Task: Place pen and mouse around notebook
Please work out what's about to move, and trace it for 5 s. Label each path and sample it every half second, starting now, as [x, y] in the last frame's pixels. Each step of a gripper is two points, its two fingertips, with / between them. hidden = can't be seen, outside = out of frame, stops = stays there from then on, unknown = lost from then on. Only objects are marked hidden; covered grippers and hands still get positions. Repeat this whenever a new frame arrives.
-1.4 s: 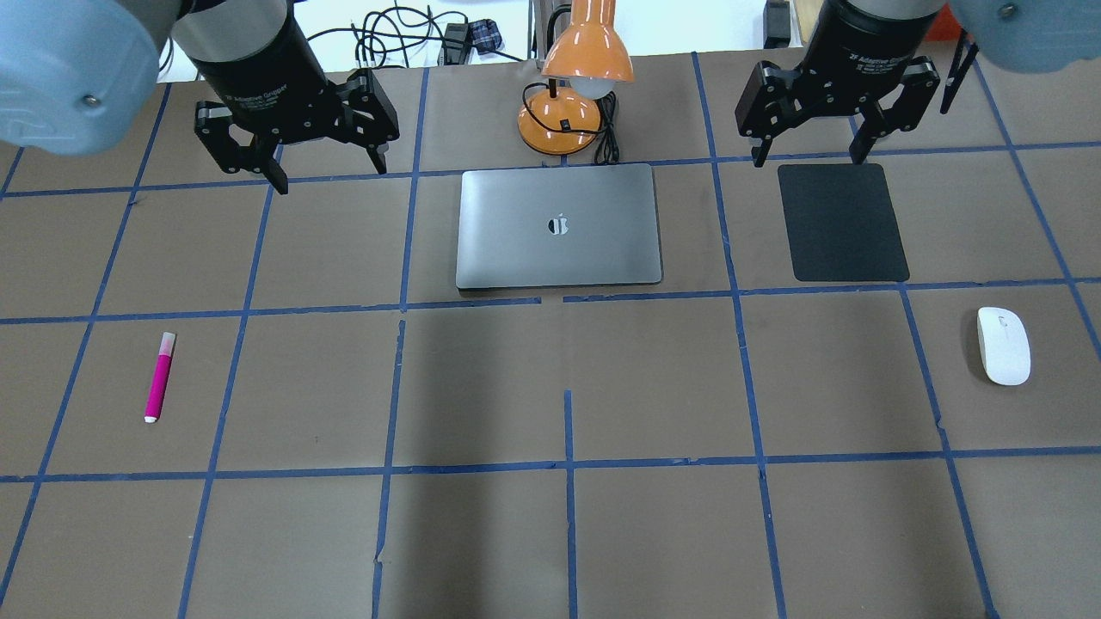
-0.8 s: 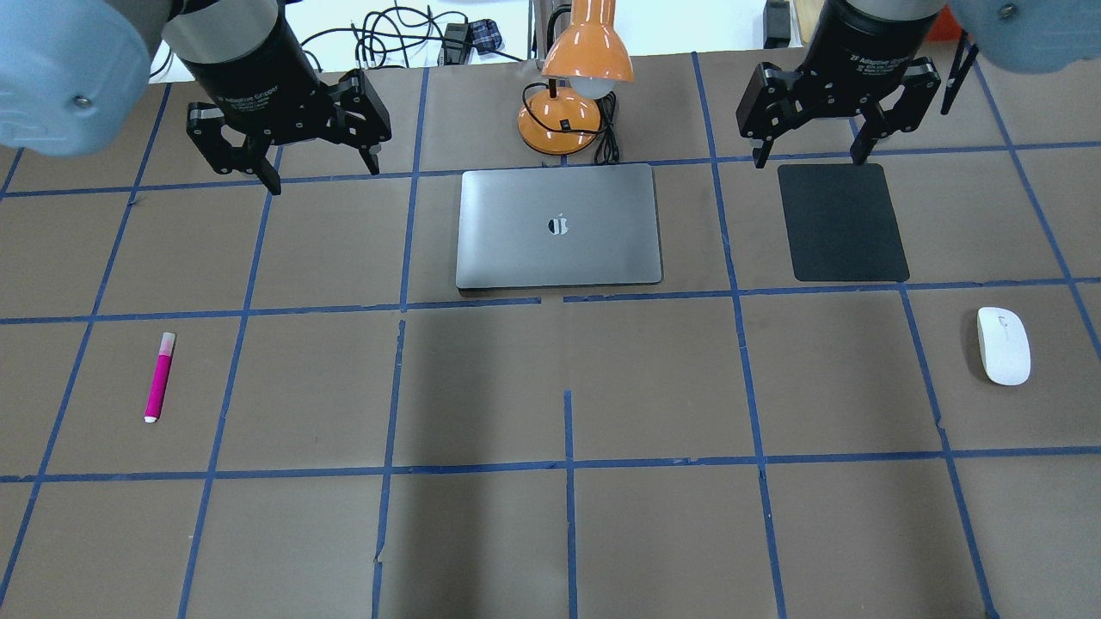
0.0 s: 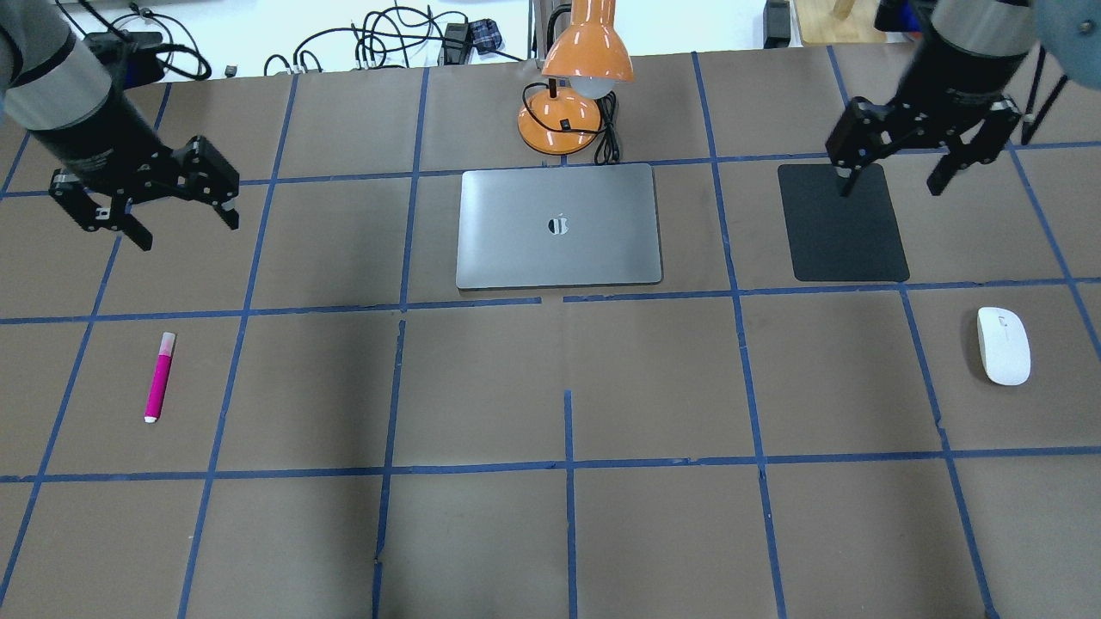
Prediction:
pink pen: [160, 377] [160, 377] [160, 377] [161, 377] [162, 377] [183, 355] [303, 290] [427, 294] [548, 303] [570, 331] [571, 332]
white computer mouse: [1003, 346] [1003, 346] [1003, 346] [1003, 346] [1003, 346] [1008, 336] [1000, 262] [927, 242] [855, 224] stops
robot's left gripper: [156, 244]/[235, 226] [115, 297]/[183, 289] [128, 338]/[188, 338] [148, 353]/[193, 354] [167, 355]/[178, 355] [182, 333]/[193, 332] [289, 276]/[300, 270] [415, 246]/[423, 238] [517, 296]/[522, 287] [544, 329]/[547, 320] [537, 324]/[549, 298]
robot's right gripper: [843, 192]/[927, 191] [960, 254]/[1030, 248] [974, 333]/[1042, 328] [974, 343]/[1042, 340] [968, 346]/[1032, 346] [984, 337]/[1028, 336] [975, 266]/[1020, 263] [858, 216]/[898, 213] [832, 225]/[870, 223] [828, 231]/[866, 229] [823, 216]/[876, 214]

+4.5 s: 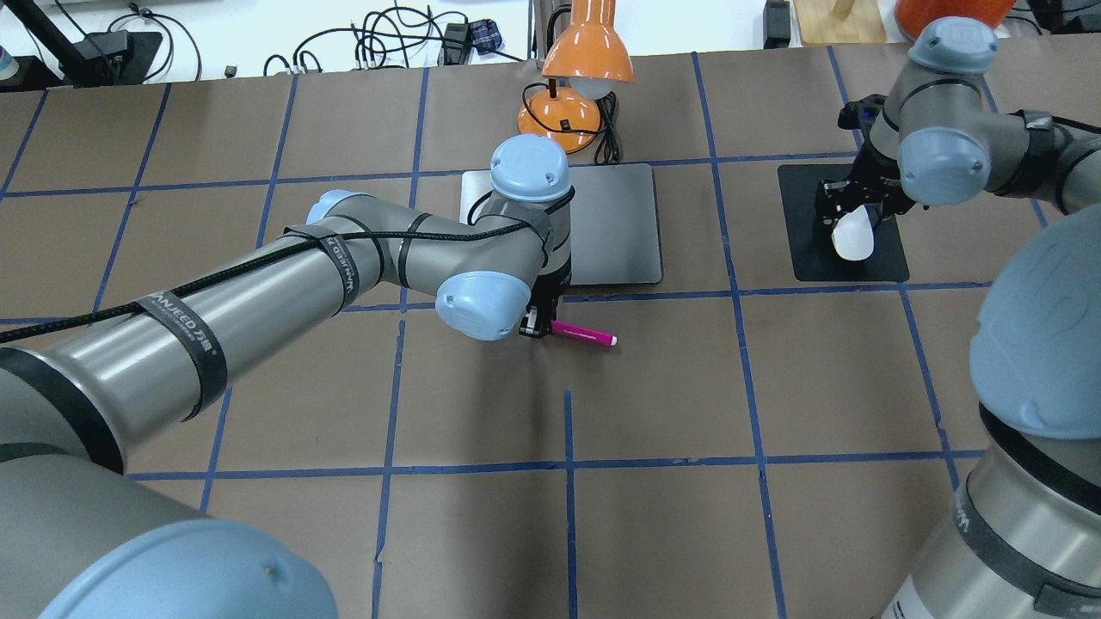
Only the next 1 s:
robot's left gripper: [545, 330]/[548, 320] [536, 323]/[549, 295] [420, 260]/[479, 221]
robot's right gripper: [828, 231]/[866, 229] [822, 214]/[876, 212] [799, 171]/[867, 166]

